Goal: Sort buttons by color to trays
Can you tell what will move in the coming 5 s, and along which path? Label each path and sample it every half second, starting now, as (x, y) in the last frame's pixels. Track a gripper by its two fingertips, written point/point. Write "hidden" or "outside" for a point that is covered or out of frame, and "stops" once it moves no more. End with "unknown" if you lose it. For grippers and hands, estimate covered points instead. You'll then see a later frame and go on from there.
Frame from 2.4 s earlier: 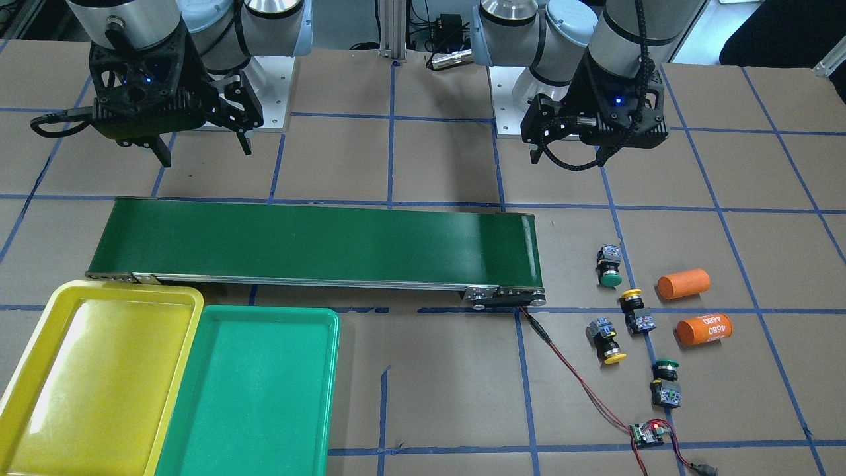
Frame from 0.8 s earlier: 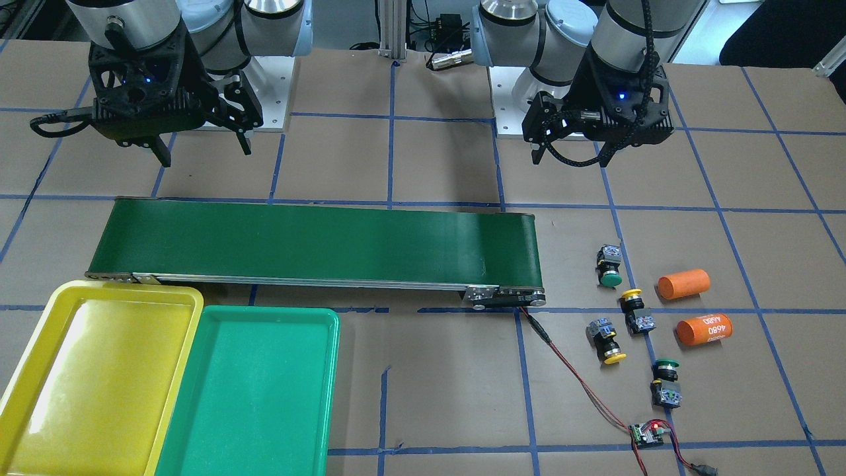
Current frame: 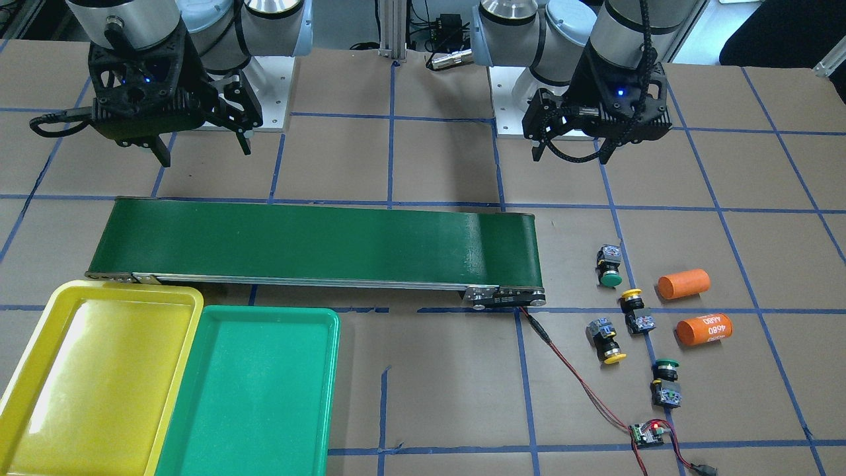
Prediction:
robot's left gripper: (597, 162)/(537, 159) (596, 171)/(536, 168) (594, 185)/(536, 183) (608, 188)/(550, 188) (610, 188)/(552, 188) (610, 188)/(552, 188) (617, 195)/(558, 195) (618, 198)/(559, 199) (640, 208)/(586, 212) (711, 230)/(665, 246) (738, 282)/(692, 294)

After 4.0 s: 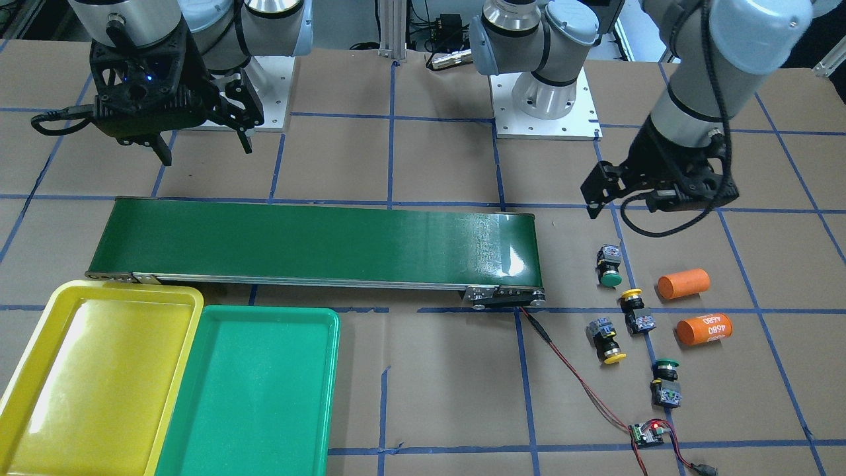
robot's left gripper: (646, 209)/(592, 215) (713, 232)/(669, 248) (739, 285)/(692, 297) (750, 315)/(704, 323) (744, 334)/(699, 339) (735, 336)/(692, 340) (734, 335)/(690, 339) (730, 334)/(687, 338) (730, 332)/(687, 336) (727, 334)/(685, 337) (710, 337)/(687, 338)

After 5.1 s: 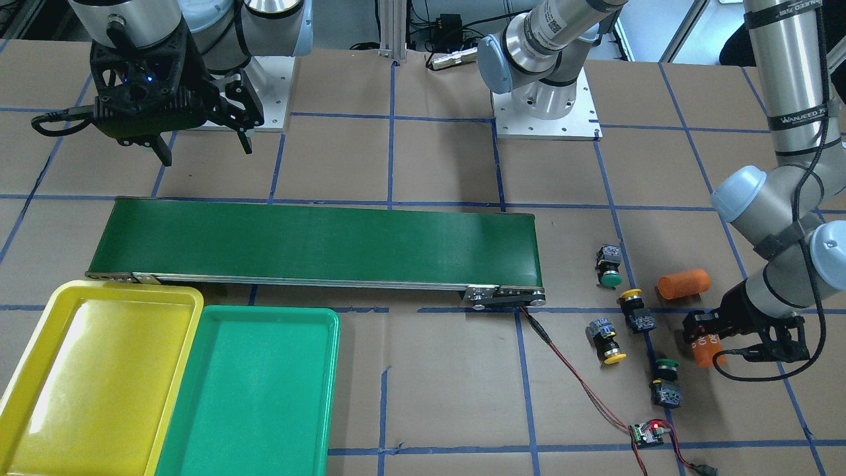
orange cylinder marked 4680: (706, 346) (666, 321) (626, 295) (585, 269) (544, 254) (503, 241) (498, 239) (491, 238) (479, 238) (467, 238) (455, 237)
robot's left gripper: (709, 337)/(685, 338) (698, 324)/(671, 317) (645, 291)/(621, 275) (598, 277)/(580, 255) (541, 259)/(530, 236) (514, 254)/(506, 231) (509, 250)/(502, 228) (508, 252)/(496, 212) (526, 234)/(506, 193) (614, 226)/(567, 193) (708, 234)/(652, 225)
robot's right gripper: (247, 153)/(175, 165) (247, 153)/(175, 164) (247, 153)/(175, 165) (248, 154)/(175, 165) (248, 154)/(175, 165) (246, 154)/(174, 165) (245, 152)/(172, 164) (245, 143)/(172, 155) (253, 152)/(184, 163) (267, 173)/(206, 185) (272, 180)/(217, 202)

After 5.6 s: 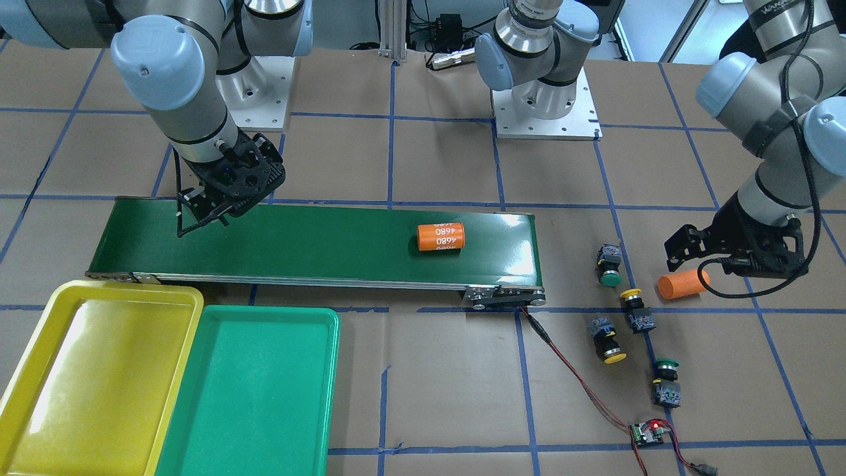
orange cylinder marked 4680: (440, 237) (428, 237) (416, 237) (405, 237) (393, 236) (382, 235) (371, 236) (359, 237) (348, 238) (336, 237) (325, 236)
plain orange cylinder: (683, 284) (683, 284) (683, 284) (683, 284) (683, 284) (683, 284) (682, 284) (682, 283) (683, 282) (688, 278) (633, 266)
robot's left gripper: (721, 269)/(670, 267) (721, 283)/(675, 280) (714, 287)/(671, 285) (720, 284)/(677, 285) (714, 284)/(672, 285) (710, 285)/(668, 285) (710, 285)/(669, 286) (705, 286)/(664, 287) (703, 288)/(664, 289) (714, 285)/(674, 284) (657, 280)/(611, 269)
robot's right gripper: (270, 188)/(227, 222) (256, 197)/(223, 236) (230, 207)/(208, 249) (213, 212)/(198, 254) (201, 212)/(187, 254) (184, 210)/(168, 252) (182, 210)/(172, 251) (190, 206)/(178, 246) stops

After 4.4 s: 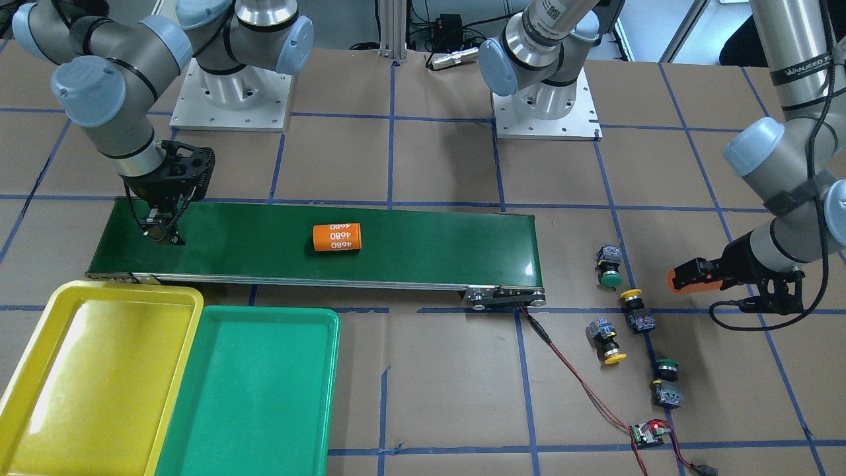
orange cylinder marked 4680: (337, 237) (326, 236) (315, 236) (304, 235) (292, 235) (279, 234) (267, 234) (256, 233) (244, 233) (231, 232) (219, 232)
plain orange cylinder: (694, 279) (638, 268) (583, 256) (534, 247) (509, 246) (502, 249) (493, 249) (481, 248) (469, 246) (457, 245) (446, 245)
robot's left gripper: (713, 286)/(674, 285) (664, 281)/(619, 270) (593, 262)/(549, 251) (550, 249)/(508, 243) (532, 249)/(490, 244) (531, 246)/(485, 240) (547, 233)/(498, 228) (626, 258)/(574, 258) (648, 281)/(601, 286) (646, 306)/(601, 313) (638, 327)/(596, 336)

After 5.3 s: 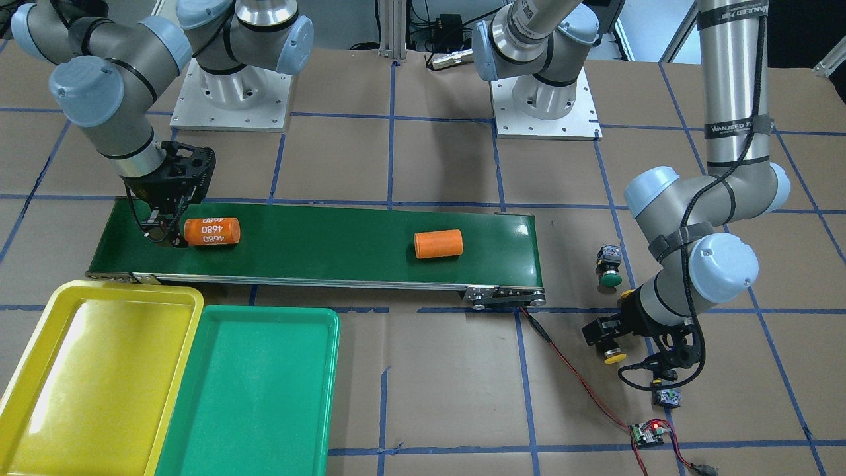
orange cylinder marked 4680: (211, 231) (200, 231) (187, 230) (175, 230) (163, 229) (151, 229) (139, 228) (127, 228) (115, 227) (99, 230) (75, 242)
plain orange cylinder: (439, 245) (426, 244) (414, 243) (402, 243) (391, 243) (380, 242) (369, 242) (357, 242) (346, 241) (334, 240) (322, 240)
yellow push button: (605, 341) (614, 337) (604, 320) (557, 274) (533, 256) (522, 253) (511, 255) (500, 257) (488, 257) (477, 256) (466, 256)
robot's left gripper: (630, 330)/(589, 340) (617, 337)/(598, 341) (620, 319)/(604, 323) (565, 272)/(546, 272) (537, 244)/(520, 243) (531, 254)/(514, 253) (533, 252)/(499, 250) (552, 240)/(503, 236) (640, 260)/(589, 258) (689, 308)/(637, 303) (710, 354)/(658, 343)

